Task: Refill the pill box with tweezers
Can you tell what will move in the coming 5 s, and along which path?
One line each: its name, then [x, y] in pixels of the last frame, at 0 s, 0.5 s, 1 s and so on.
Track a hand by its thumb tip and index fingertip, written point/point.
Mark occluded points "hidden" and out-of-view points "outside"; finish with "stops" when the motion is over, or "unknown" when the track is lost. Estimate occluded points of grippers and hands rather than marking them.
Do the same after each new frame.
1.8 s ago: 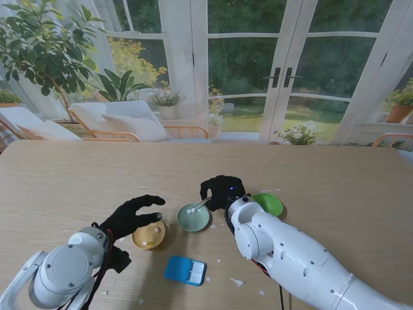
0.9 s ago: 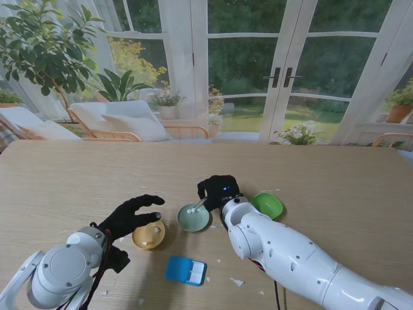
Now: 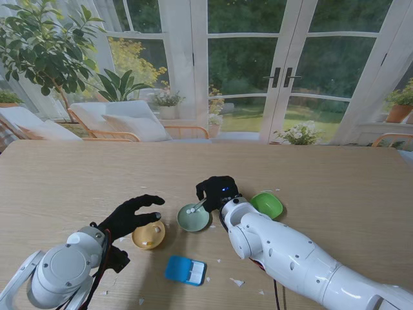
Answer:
metal tweezers: [202, 203] [201, 203] [203, 203] [203, 203] [207, 207] [212, 219] [210, 246] [209, 253] [208, 254] [206, 250] [201, 230]
white round pill: [192, 210] [192, 211] [194, 210] [194, 211] [197, 215] [201, 228] [200, 256] [198, 264] stops
right robot hand: [205, 205]/[200, 198] [203, 207]/[199, 200] [205, 205]/[201, 199] [206, 206]/[201, 199] [209, 210]/[205, 202] [214, 222]/[209, 215] [213, 249]/[207, 242] [211, 257]/[205, 250] [210, 258]/[205, 251] [208, 253]/[203, 246] [203, 233]/[199, 225]

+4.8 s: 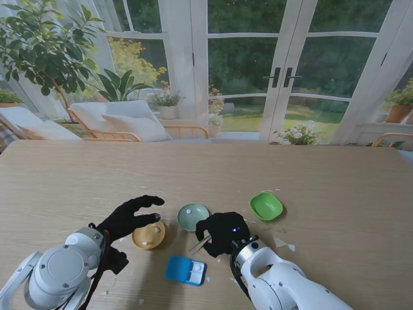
metal tweezers: [203, 243] [199, 213] [197, 204] [197, 202] [198, 203] [199, 203] [199, 203] [199, 203] [206, 232] [209, 251] [209, 255]
white round pill: [188, 211] [188, 211] [188, 211] [189, 211] [189, 212] [190, 212] [190, 212] [189, 212] [195, 240] [199, 260] [199, 265]
right robot hand: [205, 246]/[200, 238] [201, 216]/[197, 208] [199, 208]/[195, 200] [199, 206]/[195, 198] [199, 207]/[196, 200] [200, 207]/[197, 200] [200, 207]/[197, 200] [201, 207]/[197, 200] [209, 235]/[205, 227] [211, 255]/[207, 247] [211, 260]/[207, 252]

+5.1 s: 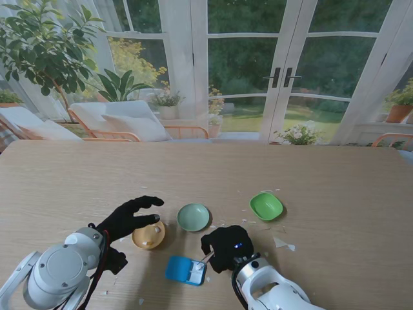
metal tweezers: [209, 256] [210, 255] [202, 248] [181, 225] [168, 220] stops
left robot hand: [159, 218]/[163, 203] [159, 218]/[163, 203] [159, 218]/[163, 203] [158, 217]/[163, 201] [156, 214]/[161, 199] [153, 212]/[158, 197] stops
right robot hand: [211, 260]/[206, 253] [212, 260]/[207, 252] [204, 252]/[200, 244] [183, 228]/[180, 220] [171, 223]/[168, 215] [166, 224]/[163, 216] stops

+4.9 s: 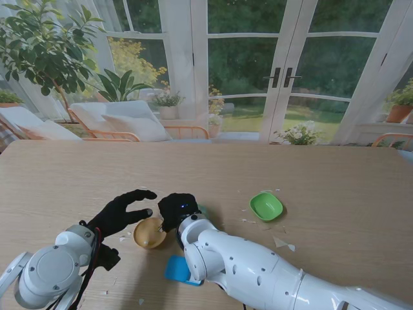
metal tweezers: [166, 221] [166, 222] [181, 239] [197, 256] [201, 263] [201, 267] [202, 270] [200, 264] [188, 246] [170, 226] [160, 226]
yellow and white capsule: [159, 229] [159, 228] [173, 245] [187, 263] [191, 270] [193, 275] [194, 279] stops
right robot hand: [164, 225]/[163, 216] [164, 226]/[163, 216] [180, 243]/[179, 233] [198, 261]/[196, 251] [201, 267]/[199, 257] [202, 271]/[200, 261] [203, 274]/[200, 264] [201, 269]/[198, 259] [190, 251]/[187, 242] [172, 230]/[169, 222] [161, 230]/[159, 221]

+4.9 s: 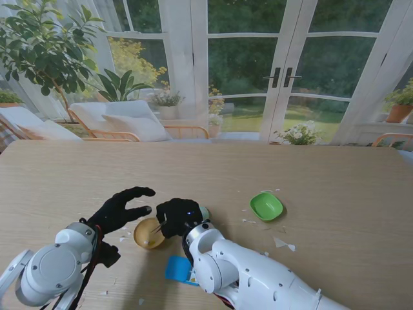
metal tweezers: [162, 225] [156, 229] [156, 228] [156, 227] [157, 226] [156, 230] [157, 233] [159, 232] [160, 231] stops
right robot hand: [163, 229]/[161, 220] [157, 232]/[154, 223] [157, 232]/[154, 223] [157, 231]/[154, 222] [157, 230]/[155, 221] [157, 233]/[155, 225] [158, 236]/[155, 227] [160, 235]/[157, 227] [162, 234]/[158, 226] [162, 233]/[158, 224] [161, 231]/[158, 223]

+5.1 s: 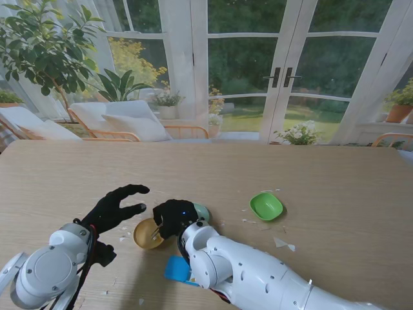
metal tweezers: [159, 229] [161, 229] [162, 229] [162, 230] [159, 229] [177, 240] [195, 265] [204, 269] [203, 269] [203, 268] [204, 266]
yellow and white capsule: [156, 239] [156, 238] [156, 239] [156, 239] [152, 237] [166, 247] [186, 273] [194, 277] stops
right robot hand: [161, 231]/[157, 223] [163, 232]/[160, 224] [164, 233]/[161, 225] [163, 232]/[161, 224] [162, 231]/[159, 222] [179, 243]/[177, 234] [197, 269]/[196, 260] [205, 274]/[203, 264] [203, 274]/[202, 264] [204, 272]/[203, 262] [205, 271]/[205, 261]

